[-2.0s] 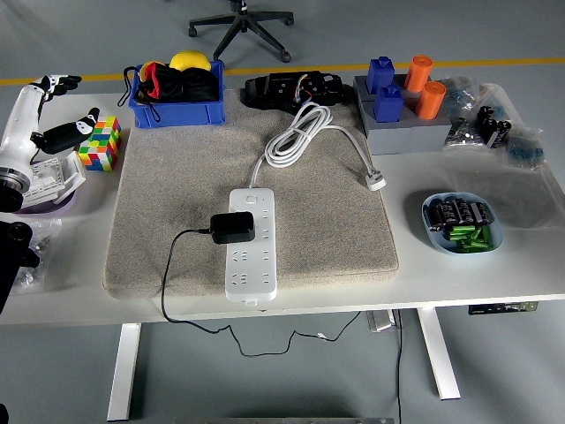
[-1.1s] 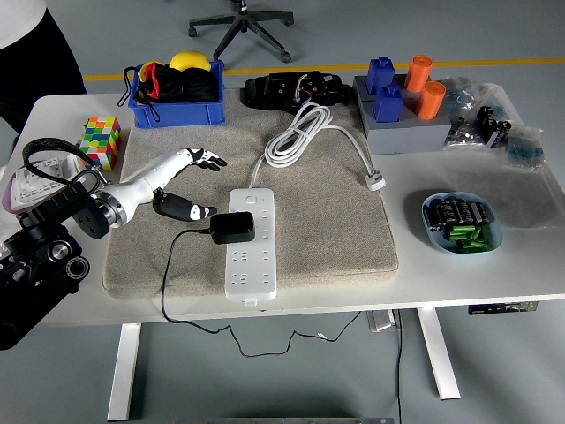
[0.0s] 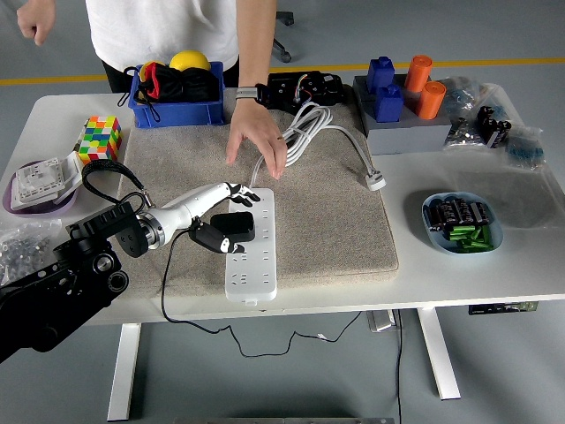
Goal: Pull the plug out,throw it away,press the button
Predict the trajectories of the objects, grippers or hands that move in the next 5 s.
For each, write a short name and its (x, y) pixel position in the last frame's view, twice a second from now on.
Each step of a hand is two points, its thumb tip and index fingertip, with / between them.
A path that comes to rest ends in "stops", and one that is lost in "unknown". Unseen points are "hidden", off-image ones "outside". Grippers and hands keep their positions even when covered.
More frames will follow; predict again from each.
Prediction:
black power adapter plug: (232, 227) (232, 227) (232, 227) (233, 222) (223, 205) (198, 195) (189, 201) (185, 205) stops
white and black robot hand: (244, 250)/(260, 200) (244, 244)/(257, 206) (243, 241)/(254, 212) (244, 233)/(253, 205) (235, 214)/(241, 186) (208, 204)/(214, 175) (203, 207)/(208, 171) (220, 203)/(224, 161) (248, 203)/(257, 175) (250, 206)/(262, 201) (249, 204)/(261, 201)
human hand on the left: (39, 43)/(29, 35) (82, 33)/(73, 25) (92, 54)/(83, 46) (94, 51)/(86, 43) (94, 55)/(86, 47) (96, 57)/(87, 49) (99, 59)/(90, 52) (100, 62)/(91, 54) stops
human hand with watch on the right: (230, 162)/(273, 176) (236, 183)/(262, 193) (242, 177)/(264, 195) (243, 178)/(264, 195) (244, 177)/(264, 196) (252, 169)/(266, 187) (252, 170)/(258, 185) (252, 170)/(258, 185) (252, 170)/(258, 185) (252, 170)/(258, 185) (250, 169)/(253, 185)

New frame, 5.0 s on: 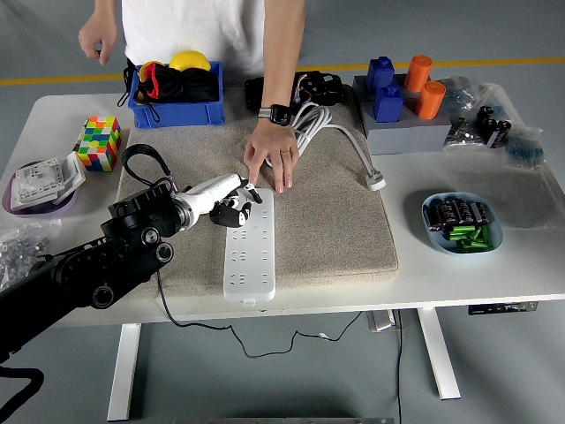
white and black robot hand: (249, 204)/(261, 201) (238, 201)/(251, 199) (240, 187)/(253, 186) (225, 158)/(238, 152) (176, 133)/(179, 111) (117, 123)/(107, 90) (93, 125)/(78, 95) (88, 133)/(74, 102) (83, 135)/(69, 104) (83, 134)/(70, 104) (91, 135)/(78, 105)
human hand with watch on the right: (250, 169)/(252, 185) (249, 168)/(252, 186) (249, 168)/(252, 187) (249, 168)/(252, 187) (244, 159)/(251, 180) (173, 105)/(188, 124) (11, 35)/(21, 46) outside outside outside outside

